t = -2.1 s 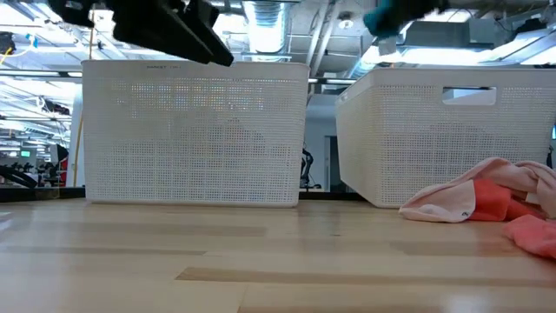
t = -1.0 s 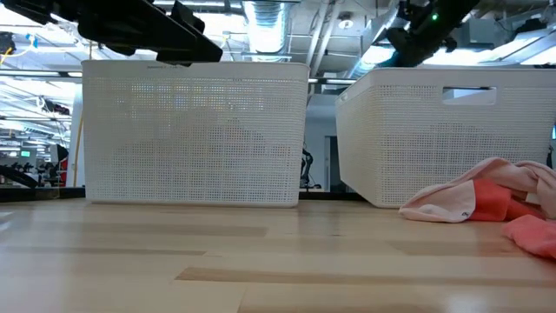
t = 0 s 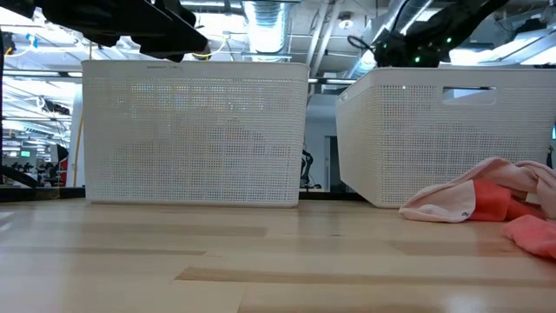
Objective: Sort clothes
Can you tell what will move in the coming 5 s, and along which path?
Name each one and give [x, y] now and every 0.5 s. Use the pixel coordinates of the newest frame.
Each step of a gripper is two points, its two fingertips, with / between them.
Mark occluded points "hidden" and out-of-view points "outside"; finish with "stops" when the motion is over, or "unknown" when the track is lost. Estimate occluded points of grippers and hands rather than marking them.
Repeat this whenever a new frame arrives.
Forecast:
pale pink cloth: [485, 190] [485, 190] [485, 190] [485, 190] [485, 190] [485, 190] [485, 190] [485, 190] [484, 189] [455, 144] [409, 71]
right gripper: [397, 115]/[404, 116] [394, 124]/[406, 125] [388, 124]/[414, 126] [410, 96]/[436, 97] [432, 67]/[458, 68] [454, 38]/[480, 39] [490, 112]/[476, 88] [506, 165]/[492, 159] [491, 177]/[484, 170] [464, 113]/[460, 107] [423, 14]/[418, 9]

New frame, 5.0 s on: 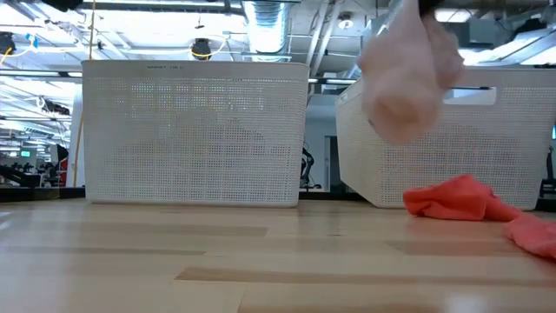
pale pink cloth: [409, 71] [377, 30] hidden hidden hidden hidden hidden hidden hidden [297, 7] [295, 10]
right gripper: [423, 14]/[418, 9] outside outside outside outside outside outside outside outside [384, 51]/[390, 14] [373, 68]/[378, 39]

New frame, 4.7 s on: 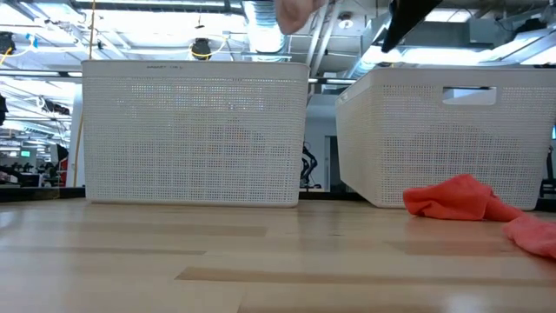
pale pink cloth: [297, 7] [294, 11] [295, 12] [306, 8] [328, 20] [346, 31] hidden hidden hidden hidden hidden
white basket with handle slot: [447, 136] [429, 134] [414, 133] [405, 133] stops
right gripper: [384, 51]/[390, 14] [366, 78]/[370, 56] [355, 90]/[357, 75] [357, 67]/[354, 57] outside outside outside outside outside outside outside

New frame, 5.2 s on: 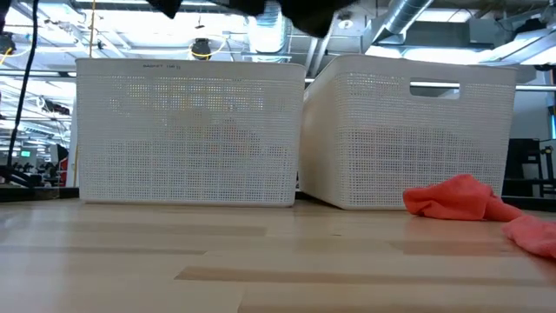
coral pink cloth: [536, 236] [536, 236] [536, 236] [536, 236] [539, 243] [527, 242] [465, 143] [403, 44] [361, 5] [347, 2] [339, 4]
left gripper: [352, 0]/[321, 30] [476, 54]/[473, 91] [554, 139]/[554, 174] [554, 217]/[554, 213] [554, 252]/[554, 239] [497, 242]/[500, 222] outside outside outside outside outside

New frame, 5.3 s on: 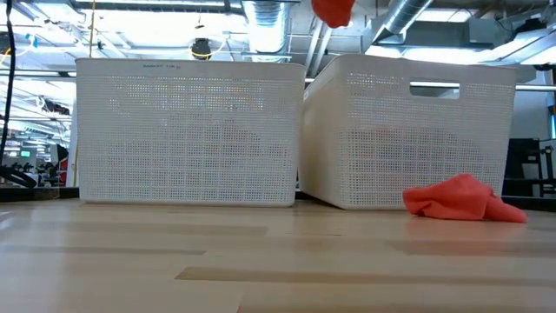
coral pink cloth: [334, 5] [350, 8] [367, 15] [369, 40] [362, 51] hidden hidden hidden hidden hidden hidden
left gripper: outside outside outside [205, 2]/[199, 9] [218, 7]/[211, 11] [218, 18]/[211, 21] [214, 30]/[207, 33] [213, 35]/[206, 37] [214, 35]/[207, 37] [216, 37]/[209, 39] [226, 45]/[220, 46]
right gripper: outside outside [371, 13]/[367, 9] [376, 50]/[372, 45] [374, 61]/[370, 57] [378, 81]/[383, 78] [383, 104]/[399, 103] [390, 92]/[411, 93] [398, 33]/[400, 22] outside outside

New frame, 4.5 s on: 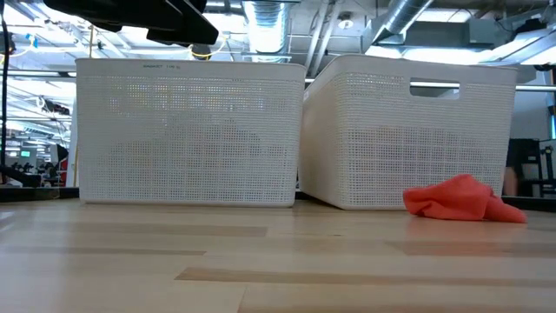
red-orange cloth: [462, 201] [462, 201] [462, 201] [461, 203] [422, 161] [382, 120] [354, 88] [344, 67] [334, 47] [338, 30] [352, 14]
left gripper: [216, 37]/[209, 39] [226, 45]/[220, 46] [236, 52]/[230, 53] [256, 79]/[253, 77] [273, 60]/[266, 50] [290, 41]/[279, 23] [301, 27]/[290, 7] [305, 21]/[298, 7] [309, 15]/[305, 7] outside outside
right gripper: outside outside [473, 163]/[483, 162] [480, 203]/[477, 188] [439, 163]/[436, 150] [397, 123]/[395, 113] [366, 91]/[364, 82] [351, 69]/[350, 61] [337, 48]/[336, 40] outside outside

